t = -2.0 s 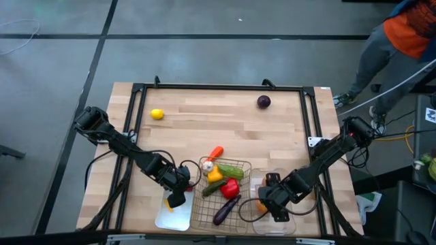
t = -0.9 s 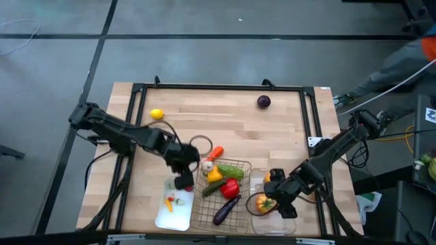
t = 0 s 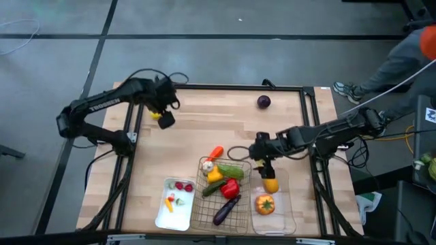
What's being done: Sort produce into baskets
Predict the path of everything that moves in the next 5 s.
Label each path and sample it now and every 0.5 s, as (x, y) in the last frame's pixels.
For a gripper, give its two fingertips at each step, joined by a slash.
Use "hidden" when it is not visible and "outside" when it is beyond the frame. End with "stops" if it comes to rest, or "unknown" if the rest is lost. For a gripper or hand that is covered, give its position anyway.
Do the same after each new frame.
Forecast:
yellow lemon: (157, 114) (157, 114) (157, 114) (157, 114) (157, 114) (157, 113) (170, 113) (194, 117) (213, 127) (222, 139) (224, 146)
robot's left gripper: (166, 110)/(170, 119) (156, 105)/(159, 114) (158, 108)/(158, 117) (160, 107)/(160, 116) (159, 108)/(160, 116) (160, 107)/(161, 114) (169, 111)/(171, 118) (195, 115)/(198, 120) (217, 124)/(218, 130) (223, 136)/(223, 142) (227, 142)/(226, 149)
robot's right gripper: (254, 169)/(253, 153) (253, 165)/(252, 149) (253, 165)/(252, 149) (253, 165)/(252, 149) (253, 165)/(252, 149) (253, 165)/(252, 149) (253, 166)/(253, 150) (252, 165)/(252, 149) (240, 155)/(241, 138) (231, 149)/(229, 132) (228, 155)/(224, 137)

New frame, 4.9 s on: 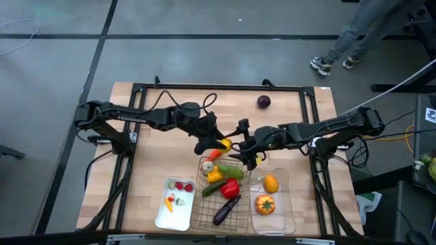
yellow lemon: (224, 145) (225, 148) (226, 149) (227, 151) (233, 156) (256, 176) (270, 189) hidden hidden hidden (257, 182)
robot's right gripper: (229, 154)/(225, 136) (227, 160)/(222, 142) (225, 157)/(221, 146) (225, 157)/(222, 146) (231, 160)/(228, 149) (256, 181)/(252, 170) (266, 195)/(263, 184) (262, 194)/(260, 184) (263, 195)/(261, 184) (264, 194)/(261, 181) (270, 193)/(267, 176)

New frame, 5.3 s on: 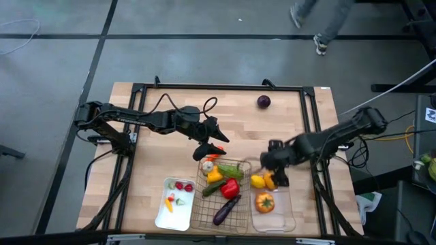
orange carrot: (215, 154) (215, 154) (215, 154) (215, 154) (215, 154) (207, 157) (207, 157) (213, 157) (218, 156) (221, 167) (222, 186)
robot's left gripper: (229, 142)/(225, 153) (229, 139)/(227, 151) (221, 132)/(225, 140) (210, 141)/(217, 145) (215, 150)/(222, 154) (209, 151)/(217, 156) (210, 149)/(214, 152) (211, 142)/(216, 144) (220, 132)/(224, 135) (223, 175)/(224, 181) (222, 186)/(222, 193)
robot's right gripper: (269, 177)/(267, 161) (264, 128)/(270, 113) (263, 115)/(271, 102) (253, 116)/(260, 103) stops

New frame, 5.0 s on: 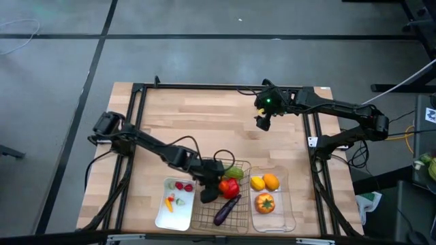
orange carrot: (222, 186) hidden (227, 201) stops
robot's left gripper: (222, 186)/(222, 193) (225, 185)/(225, 194) (224, 171)/(224, 181) (197, 142)/(197, 148) (171, 135)/(171, 137) (163, 132)/(163, 132) (166, 134)/(166, 134) (171, 137)/(171, 137) stops
robot's right gripper: (255, 117)/(261, 103) (255, 117)/(261, 103) (255, 117)/(261, 104) (255, 117)/(261, 104) (254, 116)/(260, 102) (254, 116)/(260, 102) (255, 112)/(262, 98) (255, 112)/(262, 98) (255, 112)/(262, 99) (255, 112)/(262, 99) (257, 108)/(265, 95)

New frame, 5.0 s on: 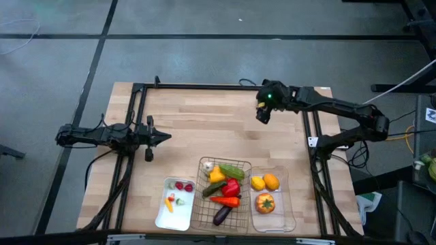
robot's right gripper: (257, 108)/(265, 95) (260, 101)/(270, 90) (257, 102)/(270, 94) (258, 103)/(271, 96) (258, 103)/(271, 96) (261, 108)/(274, 103) (262, 112)/(276, 106) (259, 110)/(273, 105) (257, 105)/(271, 101) stops

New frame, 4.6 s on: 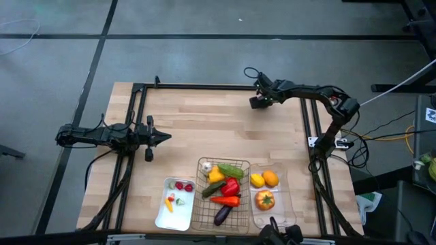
robot's right gripper: (257, 103)/(271, 100) (257, 102)/(271, 99) (258, 102)/(271, 99) (259, 102)/(269, 100) (259, 102)/(269, 100) (258, 102)/(268, 99) (248, 112)/(257, 108) (234, 135)/(241, 128) (226, 168)/(230, 157) (218, 198)/(221, 187) (217, 202)/(220, 192)

